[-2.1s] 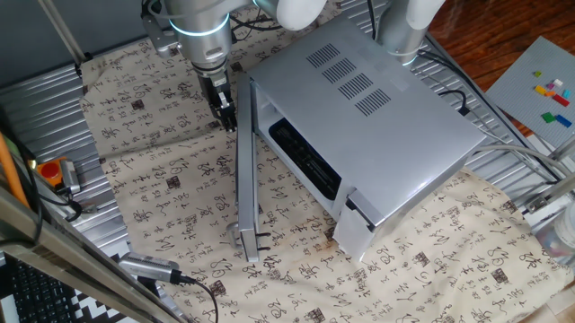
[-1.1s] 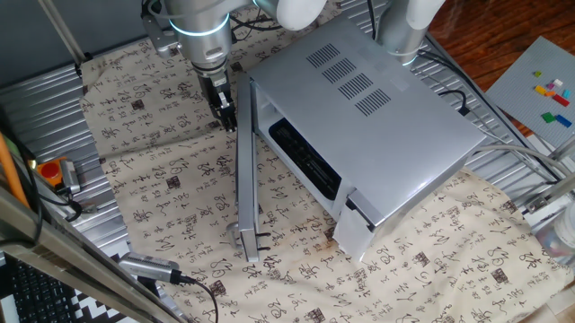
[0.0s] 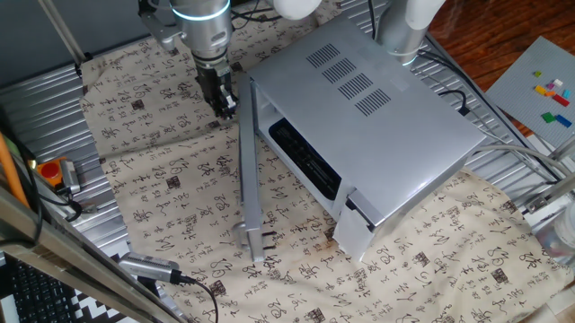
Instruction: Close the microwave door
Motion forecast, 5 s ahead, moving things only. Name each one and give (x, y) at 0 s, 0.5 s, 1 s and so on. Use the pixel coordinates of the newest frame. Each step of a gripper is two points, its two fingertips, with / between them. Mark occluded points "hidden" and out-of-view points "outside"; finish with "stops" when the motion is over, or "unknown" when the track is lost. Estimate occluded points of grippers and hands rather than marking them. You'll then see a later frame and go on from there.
gripper: (225, 122)/(219, 115) (222, 119)/(222, 119) (222, 118)/(222, 118) (222, 118)/(222, 118) (214, 122)/(214, 122) (205, 137)/(205, 137) (204, 153)/(204, 153) stops

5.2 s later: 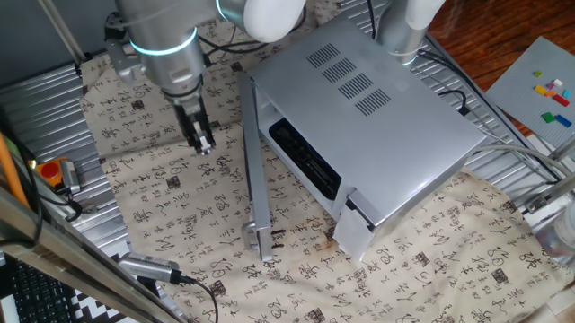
silver microwave door: (254, 168) (256, 168) (258, 168) (263, 167) (270, 166) (278, 164) (282, 162) (287, 160) stops
gripper: (205, 157)/(205, 157) (218, 169)/(218, 169) (240, 176)/(240, 176) (256, 176)/(256, 176) (268, 175)/(268, 175) (276, 172)/(276, 172) (280, 170)/(280, 170) (284, 167)/(284, 167) (287, 165)/(287, 165) (291, 162)/(291, 162) (293, 162)/(293, 162)

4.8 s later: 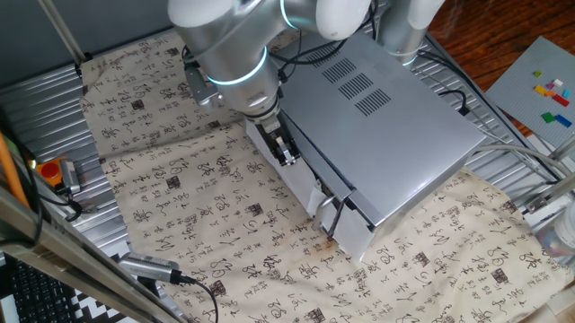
gripper: (292, 162)/(292, 162) (293, 162)/(293, 162) (288, 166)/(288, 166) (281, 172)/(281, 172) (282, 171)/(282, 171) (283, 171)/(283, 171) (296, 180)/(296, 180) (311, 181)/(311, 181) (315, 179)/(315, 179) (318, 177)/(318, 177) (311, 176)/(311, 176)

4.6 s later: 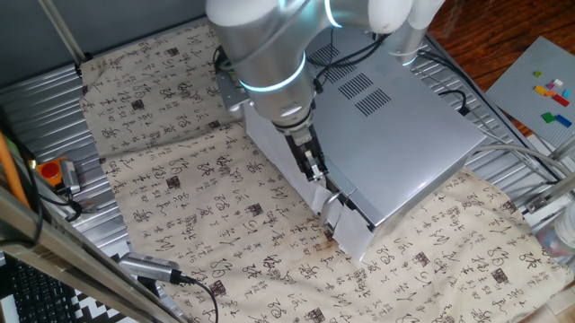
gripper: (318, 177)/(318, 177) (307, 175)/(307, 175) (276, 183)/(276, 183) (264, 185)/(264, 185) (263, 183)/(263, 183) (264, 182)/(264, 182) (263, 183)/(263, 183) (263, 183)/(263, 183) (264, 182)/(264, 182) (263, 182)/(263, 182) (252, 185)/(252, 185)

